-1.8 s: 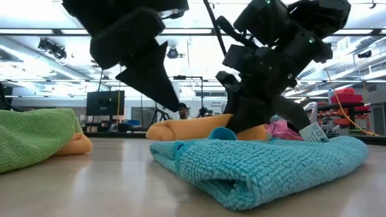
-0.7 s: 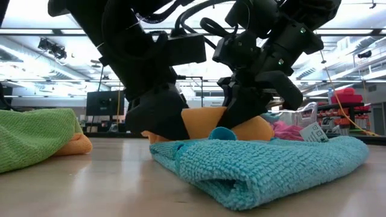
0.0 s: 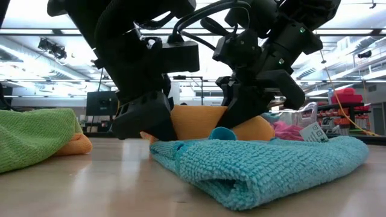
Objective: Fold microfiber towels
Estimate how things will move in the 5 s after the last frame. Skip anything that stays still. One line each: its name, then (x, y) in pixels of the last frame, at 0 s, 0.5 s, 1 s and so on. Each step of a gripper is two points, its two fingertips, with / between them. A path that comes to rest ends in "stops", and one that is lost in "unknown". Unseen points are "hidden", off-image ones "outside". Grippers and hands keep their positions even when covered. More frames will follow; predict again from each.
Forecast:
orange microfiber towel: (209, 127) (206, 129) (209, 124) (211, 119) (211, 119) (236, 108) (255, 89) (252, 63) (267, 78) (297, 76) (293, 77)
robot's left gripper: (174, 132)/(176, 143) (174, 144)/(175, 147) (182, 128)/(184, 129) (184, 126)/(186, 128) (184, 126)/(187, 128) (162, 100)/(165, 107) (166, 101)/(168, 108) (177, 99)/(177, 105) (181, 99)/(181, 106) (200, 95)/(201, 101) (224, 81)/(227, 86)
robot's right gripper: (218, 130)/(215, 128) (222, 100)/(205, 96) (210, 116)/(198, 103) (217, 140)/(204, 127) (212, 143)/(208, 137) (231, 117)/(229, 116) (245, 92)/(246, 93) (240, 64)/(241, 66) (255, 81)/(257, 83) (282, 78)/(284, 79) (280, 81)/(281, 83)

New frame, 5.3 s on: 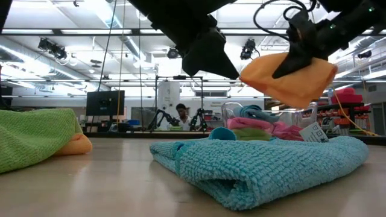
orange microfiber towel: (291, 78) (287, 82) (283, 85) (285, 86) (294, 83) (292, 79) (291, 78) (292, 80) (285, 87) (271, 97) (265, 102)
robot's left gripper: (234, 72)/(237, 76) (227, 86)/(229, 89) (215, 79)/(225, 85) (239, 63)/(258, 60) (248, 45)/(262, 46) (251, 46)/(267, 43) (244, 62)/(260, 68) (246, 59)/(259, 66) (250, 61)/(255, 65) (243, 69)/(243, 71) (241, 75)/(240, 77)
robot's right gripper: (273, 78)/(274, 79) (253, 91)/(254, 92) (256, 93)/(255, 92) (272, 88)/(271, 87) (284, 94)/(282, 91) (279, 89)/(277, 87) (275, 86)/(273, 84) (282, 91)/(280, 89) (277, 97)/(274, 95) (268, 111)/(259, 99) (283, 133)/(268, 115)

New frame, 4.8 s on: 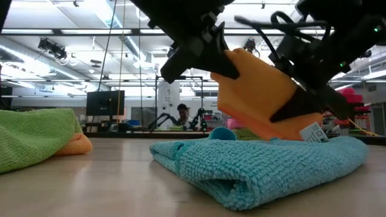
orange microfiber towel: (265, 100) (264, 105) (261, 109) (258, 112) (261, 120) (265, 121) (267, 111) (253, 105) (247, 97) (240, 88) (272, 86)
robot's left gripper: (238, 72)/(238, 75) (238, 81)/(238, 83) (236, 88)/(235, 89) (222, 99)/(222, 101) (227, 121)/(225, 125) (234, 114)/(232, 119) (236, 89)/(236, 91) (231, 77)/(231, 78) (241, 59)/(241, 60) (233, 55)/(233, 56) (259, 61)/(260, 61)
robot's right gripper: (271, 120)/(259, 105) (300, 137)/(279, 117) (317, 145)/(289, 127) (322, 143)/(290, 127) (324, 144)/(291, 128) (341, 132)/(304, 122) (337, 58)/(302, 71) (332, 57)/(296, 69) (278, 123)/(266, 115) (267, 142)/(256, 120) (314, 98)/(293, 92)

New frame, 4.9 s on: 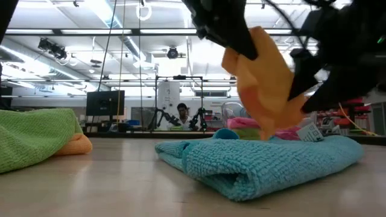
orange microfiber towel: (265, 84) (300, 93) (271, 113) (249, 122) (243, 127) (241, 130) (241, 130) (241, 130) (241, 130) (238, 115) (238, 113)
robot's left gripper: (254, 57)/(255, 57) (280, 57)/(282, 56) (250, 98)/(252, 97) (223, 125)/(228, 122) (192, 103)/(201, 103) (203, 90)/(196, 105) (225, 112)/(214, 138) (227, 125)/(214, 149) (225, 129)/(225, 130) (224, 83)/(225, 84) (224, 84)/(225, 84)
robot's right gripper: (302, 111)/(283, 100) (330, 47)/(307, 59) (329, 40)/(307, 54) (327, 48)/(306, 60) (323, 55)/(303, 65) (311, 57)/(295, 66) (308, 53)/(293, 63) (308, 52)/(292, 62) (306, 59)/(291, 68) (273, 79)/(264, 74) (254, 92)/(249, 83)

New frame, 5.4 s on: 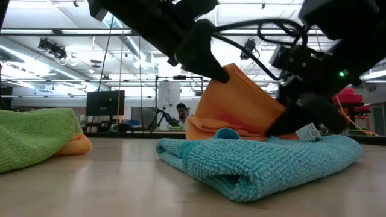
orange microfiber towel: (238, 112) (241, 110) (242, 112) (236, 117) (235, 123) (236, 124) (236, 124) (239, 123) (251, 117) (258, 120) (258, 119)
robot's left gripper: (227, 80)/(227, 80) (224, 82)/(224, 82) (216, 90)/(217, 91) (200, 102)/(202, 103) (187, 102)/(189, 105) (187, 115)/(192, 118) (200, 119)/(205, 120) (210, 111)/(210, 111) (233, 78)/(233, 78) (235, 91)/(236, 85) (227, 83)/(231, 79)
robot's right gripper: (266, 134)/(263, 121) (284, 122)/(281, 116) (284, 116)/(284, 116) (259, 108)/(259, 107) (254, 112)/(254, 112) (253, 111)/(253, 111) (253, 111)/(253, 111) (253, 111)/(253, 111) (254, 111)/(254, 111) (257, 112)/(257, 111) (259, 98)/(259, 98)

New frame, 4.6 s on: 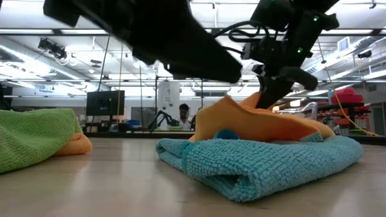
orange microfiber towel: (258, 122) (258, 118) (278, 107) (299, 96) (302, 127) (308, 129) (308, 131) (308, 133) (308, 133) (308, 133) (308, 128)
robot's left gripper: (240, 78)/(241, 70) (223, 88)/(226, 85) (241, 57)/(244, 48) (236, 60)/(232, 35) (242, 62)/(242, 34) (248, 97)/(252, 72) (230, 153)/(239, 145) (246, 96)/(252, 79) (297, 103)/(315, 72) (300, 143)/(317, 113) (338, 97)/(347, 56)
robot's right gripper: (258, 111)/(257, 111) (262, 95)/(261, 95) (280, 68)/(279, 67) (369, 4)/(367, 5) (375, 142)/(373, 142) outside outside outside outside outside outside

